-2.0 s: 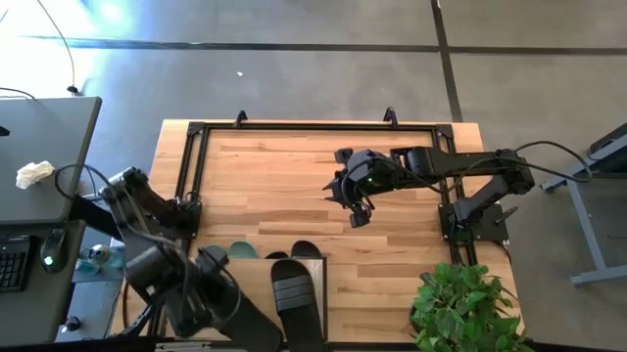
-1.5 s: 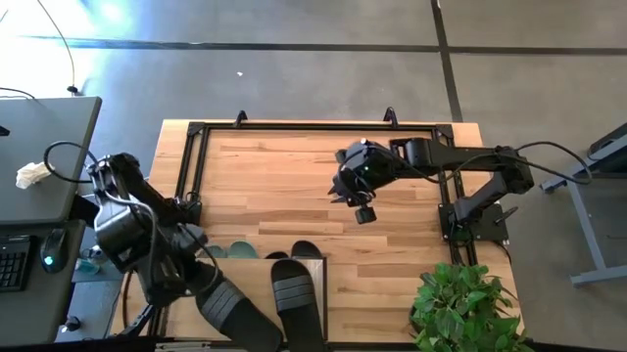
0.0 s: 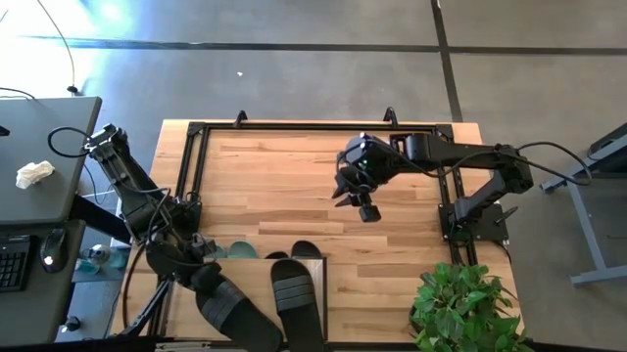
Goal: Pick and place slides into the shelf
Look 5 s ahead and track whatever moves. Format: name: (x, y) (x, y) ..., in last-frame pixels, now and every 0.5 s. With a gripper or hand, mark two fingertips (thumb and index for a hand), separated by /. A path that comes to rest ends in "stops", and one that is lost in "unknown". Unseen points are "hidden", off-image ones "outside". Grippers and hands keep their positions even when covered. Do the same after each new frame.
black slide sandal: (239, 312) (240, 312) (241, 312) (242, 314) (243, 317) (240, 315) (236, 307) (239, 301) (247, 298) (254, 297) (257, 296)
robot's left gripper: (212, 297)/(213, 298) (216, 294)/(219, 295) (215, 295)/(220, 297) (219, 303)/(224, 306) (223, 305)/(224, 306) (223, 302)/(223, 302) (216, 295)/(216, 295) (223, 284)/(223, 284) (239, 274)/(239, 274) (247, 270)/(247, 270) (251, 268)/(251, 268)
robot's right gripper: (336, 206)/(333, 199) (336, 206)/(333, 200) (336, 207)/(333, 201) (335, 207)/(333, 200) (335, 205)/(332, 198) (334, 201)/(332, 194) (332, 201)/(330, 194) (331, 205)/(328, 199) (328, 221)/(325, 216) (324, 230)/(321, 226) (314, 242)/(312, 239)

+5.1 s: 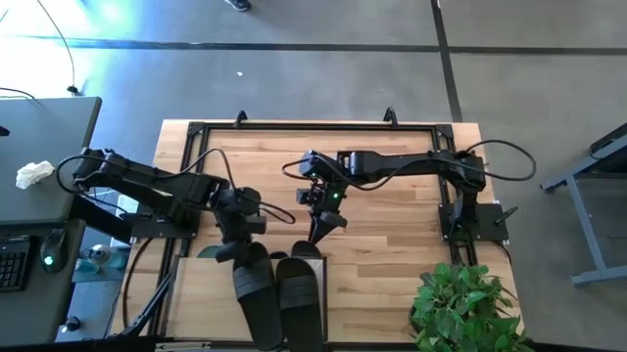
hand on the left: outside outside outside outside (344, 1)/(340, 5) (388, 2)/(385, 8) (437, 15)/(433, 22) (456, 30)/(455, 39) outside outside outside
hand on the right: outside outside outside outside outside outside outside (482, 32)/(486, 40) (511, 42)/(514, 53) (539, 52)/(540, 64) (566, 62)/(567, 75)
robot's left gripper: (249, 270)/(249, 270) (252, 274)/(252, 274) (256, 278)/(256, 278) (257, 280)/(257, 280) (257, 282)/(257, 282) (259, 283)/(259, 283) (264, 279)/(261, 284) (271, 263)/(269, 269) (278, 192)/(277, 198) (236, 162)/(236, 164) (210, 157)/(210, 157)
robot's right gripper: (313, 243)/(311, 241) (308, 251)/(307, 249) (307, 251)/(306, 249) (304, 239)/(304, 237) (303, 234)/(302, 231) (302, 233)/(302, 231) (302, 233)/(302, 231) (312, 222)/(311, 219) (339, 173)/(338, 170) (391, 155)/(391, 155) (448, 145)/(448, 145)

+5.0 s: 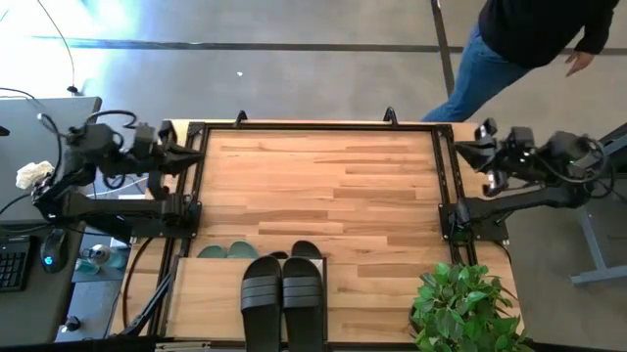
hand on the right: (566, 62)/(567, 75) (582, 48)/(581, 58) (601, 54)/(602, 64) outside outside outside outside outside outside outside outside
robot's left gripper: (210, 157)/(210, 157) (180, 150)/(180, 150) (159, 151)/(159, 151) (148, 151)/(148, 151) (182, 161)/(182, 161) (221, 172)/(221, 172) (240, 180)/(240, 180) (247, 187)/(247, 187) stops
robot's right gripper: (448, 145)/(448, 145) (477, 142)/(477, 142) (470, 146)/(470, 146) (459, 152)/(459, 152) (443, 162)/(443, 162) (426, 174)/(426, 174) (420, 179)/(420, 179) (404, 200)/(404, 200) (395, 194)/(395, 194) stops

